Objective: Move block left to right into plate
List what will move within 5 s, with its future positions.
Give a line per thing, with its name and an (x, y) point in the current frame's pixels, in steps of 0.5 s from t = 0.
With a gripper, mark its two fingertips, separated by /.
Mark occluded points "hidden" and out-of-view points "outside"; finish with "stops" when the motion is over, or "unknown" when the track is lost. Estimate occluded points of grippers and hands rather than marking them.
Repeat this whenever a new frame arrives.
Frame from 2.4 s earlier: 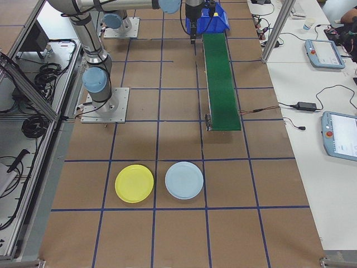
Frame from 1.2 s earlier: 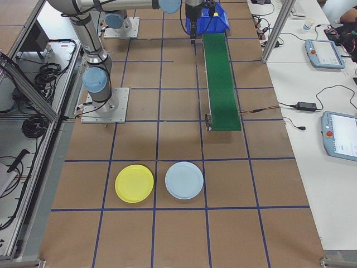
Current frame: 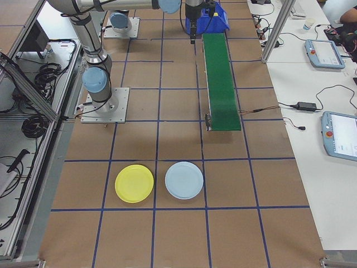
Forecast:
purple block: hidden hidden hidden hidden hidden hidden (220, 23) (219, 28) (217, 34) (216, 40) (216, 44)
right gripper: outside outside outside outside outside outside (222, 25)/(221, 18) (221, 23)/(221, 17) (220, 20)/(219, 14) (218, 17)/(218, 12) outside

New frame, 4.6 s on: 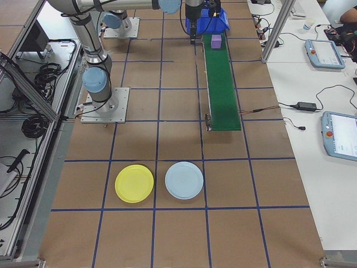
purple block: (216, 41) (216, 45) (217, 48) (218, 51) (218, 55) (218, 59) hidden hidden hidden (220, 73) (221, 76)
yellow block: hidden hidden hidden hidden hidden hidden hidden (215, 20) (214, 27) (214, 34) (214, 38)
left gripper: (193, 44)/(193, 38) (193, 48)/(194, 42) (193, 52)/(194, 46) (194, 57)/(195, 50) (195, 65)/(198, 58) (197, 74)/(200, 67) (203, 83)/(206, 76) (210, 90)/(213, 81) (218, 91)/(219, 82) (225, 91)/(225, 82) (225, 92)/(225, 82)
right gripper: (218, 16)/(218, 11) outside outside outside outside outside outside (215, 21)/(215, 15) (214, 27)/(214, 21) (213, 33)/(213, 27) outside

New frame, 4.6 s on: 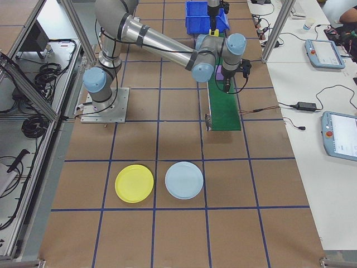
purple block: (220, 73) (221, 76) (221, 80) (221, 83) (221, 87) (218, 99) (211, 125) (203, 152) (196, 165) (188, 175) (182, 183)
yellow block: (214, 35) (214, 38) (215, 41) (215, 44) (216, 48) (216, 51) (216, 55) (217, 58) (217, 62) (218, 66) (218, 70)
left gripper: (226, 92)/(226, 82) (225, 92)/(225, 82) (224, 92)/(224, 82) (223, 94)/(223, 84) (222, 95)/(222, 85) (219, 106)/(219, 97) (212, 132)/(212, 122) (205, 158)/(204, 147) (198, 170)/(197, 159) (191, 180)/(189, 169) (191, 178)/(189, 167)

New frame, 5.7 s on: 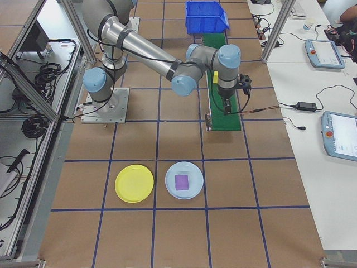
yellow block: (219, 76) (219, 80) (219, 84) (220, 87) (220, 90) (220, 94) (211, 105) (176, 138) (142, 170) (135, 177) (129, 184)
left gripper: (227, 114)/(225, 103) (225, 100)/(225, 90) (224, 95)/(224, 85) (223, 96)/(224, 86) (223, 98)/(224, 88) (223, 101)/(223, 91) (214, 112)/(214, 102) (180, 144)/(179, 134) (145, 176)/(144, 165) (139, 186)/(137, 174) (134, 195)/(132, 180)

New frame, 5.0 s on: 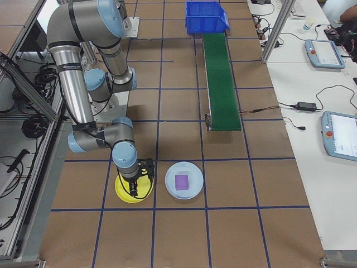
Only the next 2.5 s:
left gripper: (134, 196)/(132, 181) (159, 161)/(159, 148) (179, 124)/(180, 112) (185, 82)/(185, 73) (191, 39)/(191, 33) (195, 36)/(195, 29)

